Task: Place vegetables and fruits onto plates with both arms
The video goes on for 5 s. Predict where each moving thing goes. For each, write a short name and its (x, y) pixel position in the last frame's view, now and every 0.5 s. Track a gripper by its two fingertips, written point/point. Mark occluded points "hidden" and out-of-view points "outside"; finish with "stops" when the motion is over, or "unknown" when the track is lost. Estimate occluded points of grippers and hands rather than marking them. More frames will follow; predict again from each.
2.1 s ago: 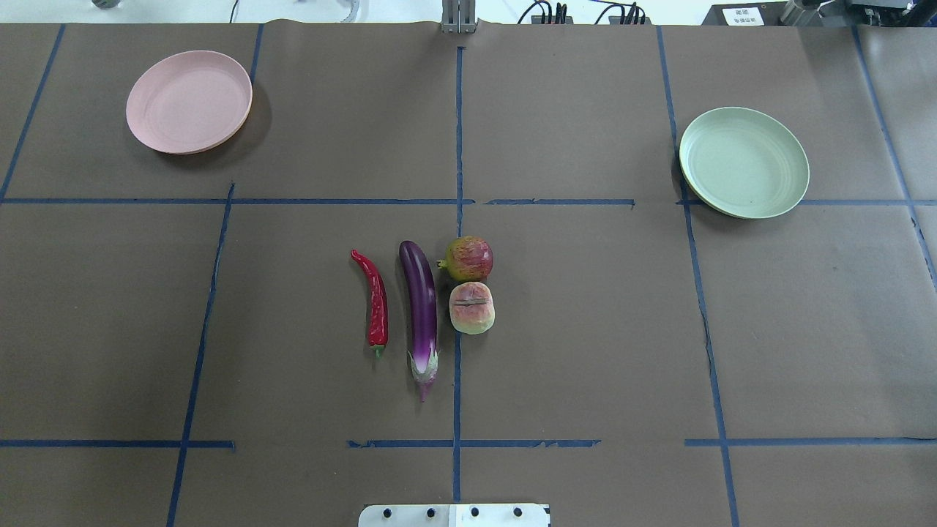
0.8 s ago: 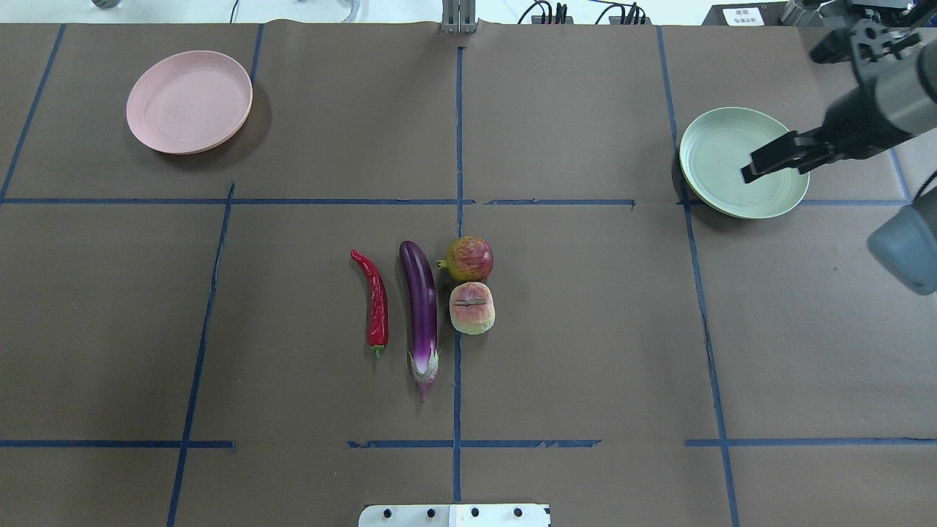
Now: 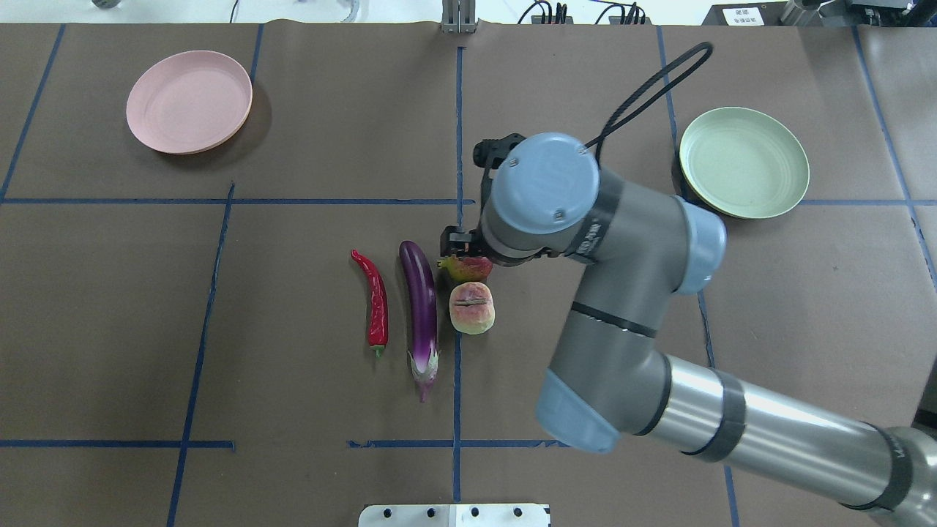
pale pink peach: (471, 307) (471, 307) (470, 307) (467, 307) (508, 250) (606, 212) (716, 178) (763, 169) (764, 178) (764, 186) (764, 186)
robot's right gripper: (466, 254)/(527, 254) (435, 282)/(492, 281) (443, 303)/(498, 300) (446, 306)/(487, 303) (471, 253)/(517, 251) (618, 165)/(660, 156) (722, 155)/(756, 143) (747, 174)/(785, 161) (705, 142)/(754, 129) (561, 156)/(615, 152) (445, 204)/(502, 204)

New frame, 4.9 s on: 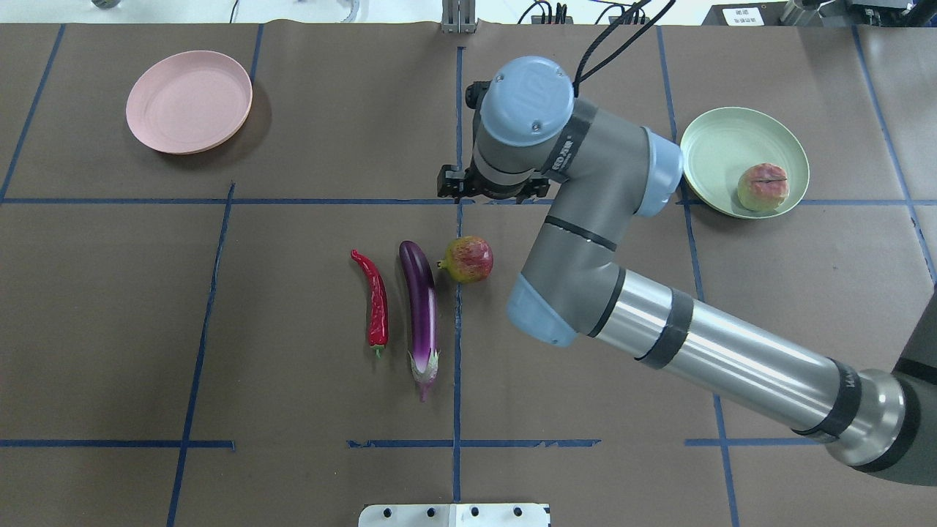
red-green pomegranate: (468, 259) (468, 259) (468, 259) (468, 259) (468, 253) (535, 210) (661, 135) (740, 133) (751, 128) (770, 142) (769, 141)
robot's right gripper: (462, 197)/(518, 197) (430, 226)/(486, 225) (444, 250)/(497, 248) (445, 259)/(498, 256) (447, 261)/(493, 259) (466, 209)/(511, 209) (622, 130)/(664, 121) (716, 138)/(758, 121) (717, 135)/(766, 116) (789, 99)/(840, 83) outside

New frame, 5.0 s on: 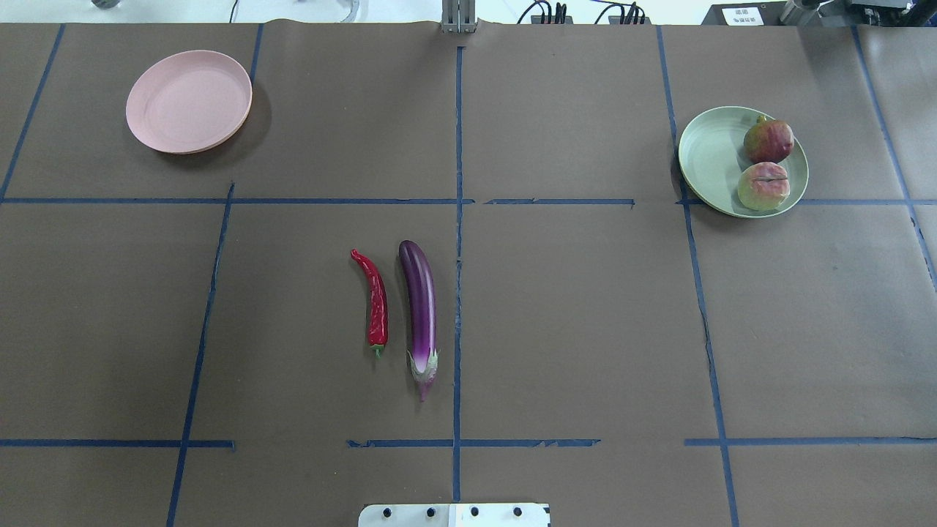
purple eggplant: (422, 315) (422, 315) (422, 315) (422, 315) (422, 315) (422, 315) (415, 299) (363, 184) (275, 143) (194, 105) (199, 107)
robot's left gripper: outside outside (113, 164)/(168, 174) (294, 250)/(351, 249) (385, 275)/(440, 269) (398, 286)/(445, 281) (416, 283)/(437, 281) (355, 168)/(372, 165) (226, 83)/(243, 82) (188, 79)/(210, 80) (181, 81)/(235, 82)

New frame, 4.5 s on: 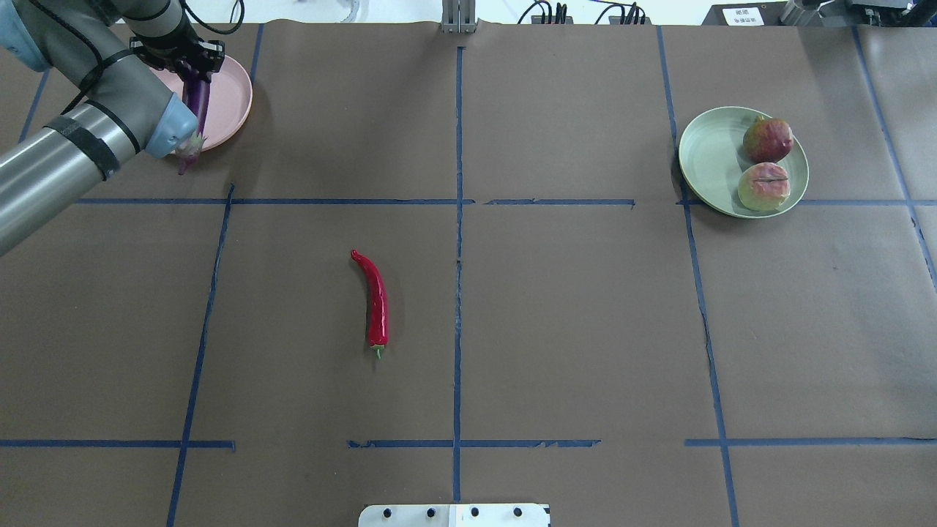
red chili pepper: (375, 302) (375, 302) (375, 302) (375, 302) (368, 282) (360, 260) (318, 215) (227, 137) (149, 71) (170, 86) (175, 86)
robot's left gripper: (189, 79)/(209, 80) (180, 79)/(233, 80) (255, 148)/(307, 139) (325, 269)/(381, 260) (346, 339)/(399, 336) (365, 332)/(381, 331) (328, 239)/(344, 233) (227, 138)/(243, 131) (150, 106)/(166, 102) (131, 98)/(179, 90) (60, 90)/(113, 88)

